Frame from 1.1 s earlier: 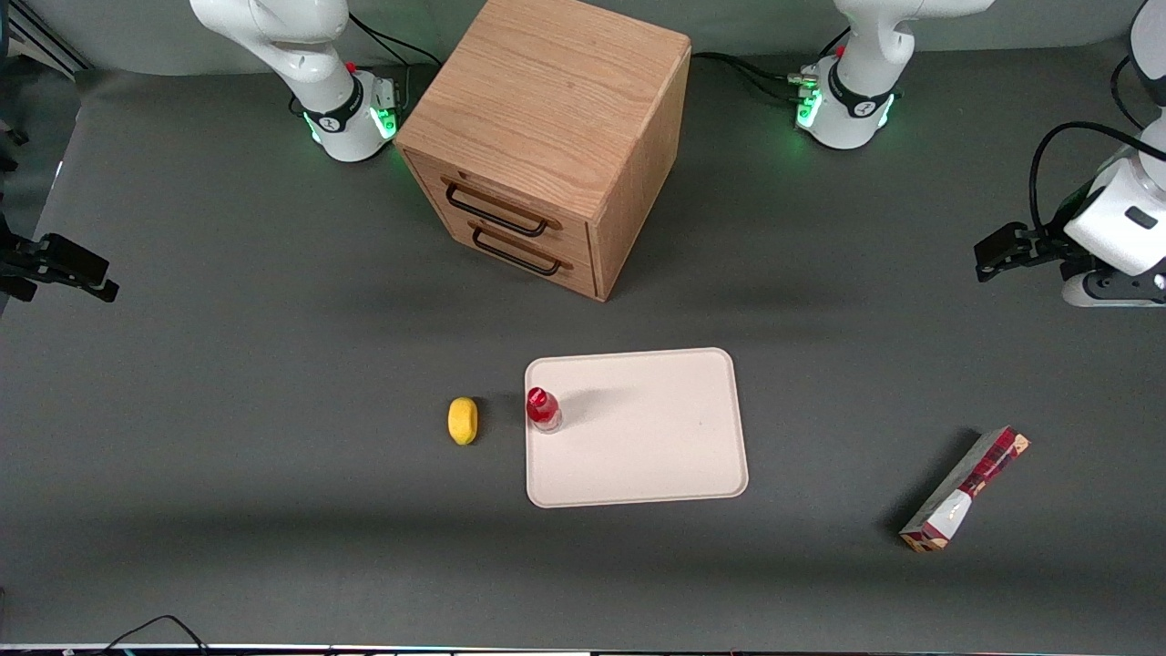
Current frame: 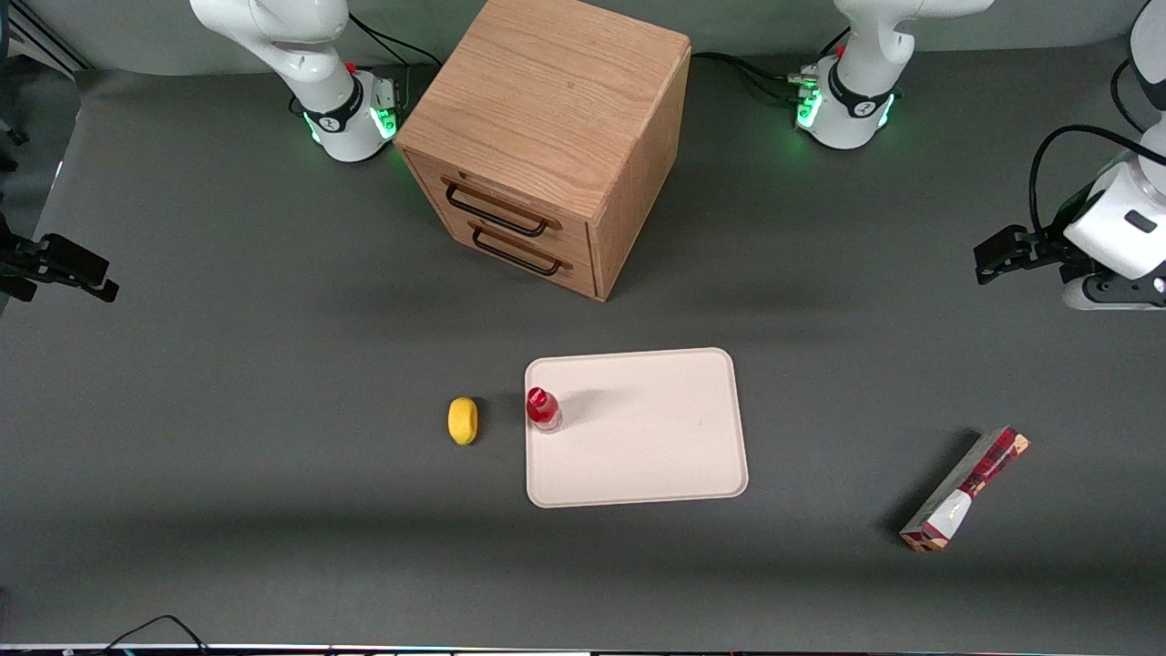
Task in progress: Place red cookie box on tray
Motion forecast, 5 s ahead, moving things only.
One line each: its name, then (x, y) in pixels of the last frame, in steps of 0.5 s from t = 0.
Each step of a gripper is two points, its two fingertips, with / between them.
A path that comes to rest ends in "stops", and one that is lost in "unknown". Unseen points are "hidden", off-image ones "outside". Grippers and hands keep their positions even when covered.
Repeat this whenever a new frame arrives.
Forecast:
red cookie box: (966, 488) (966, 488) (966, 488) (966, 488) (966, 488) (966, 488) (966, 488) (966, 488) (967, 489) (977, 481) (1019, 431)
gripper: (982, 277)/(1060, 276) (982, 277)/(1060, 277) (990, 271)/(1069, 287) (1013, 327)/(1087, 363) (1005, 403)/(1072, 442) (964, 440)/(1020, 476) (953, 457)/(1008, 493) (938, 464)/(989, 498) (936, 469)/(975, 495) (954, 484)/(959, 488) (989, 466)/(995, 470)

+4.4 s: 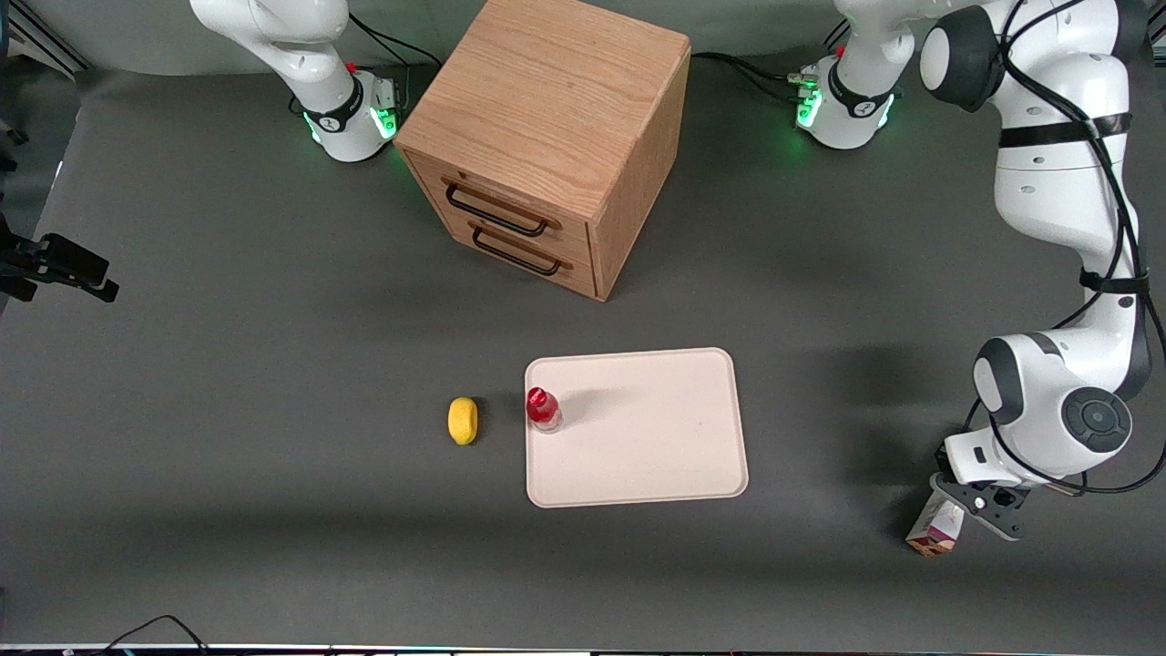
red cookie box: (969, 490) (1011, 440) (1055, 382) (1030, 332) (899, 360) (791, 406) (732, 420) (716, 416) stops
gripper: (952, 483)/(959, 488) (976, 479)/(981, 482) (1040, 369)/(1046, 373) (1043, 325)/(1050, 329) (871, 360)/(878, 362) (770, 413)/(775, 413) (721, 420)/(726, 419) (707, 418)/(712, 417) (701, 415)/(711, 415) (683, 417)/(731, 414) (719, 404)/(776, 405)

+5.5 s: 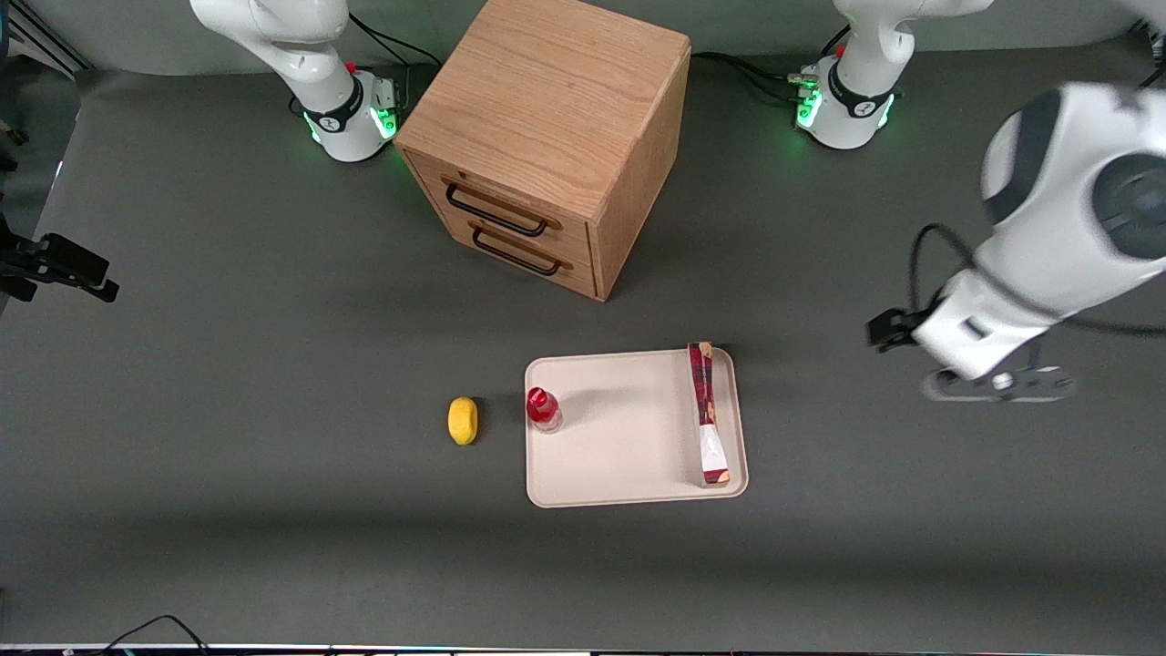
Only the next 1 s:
gripper: (883, 345)/(957, 344) (958, 292)/(1032, 288) (961, 290)/(1038, 287)

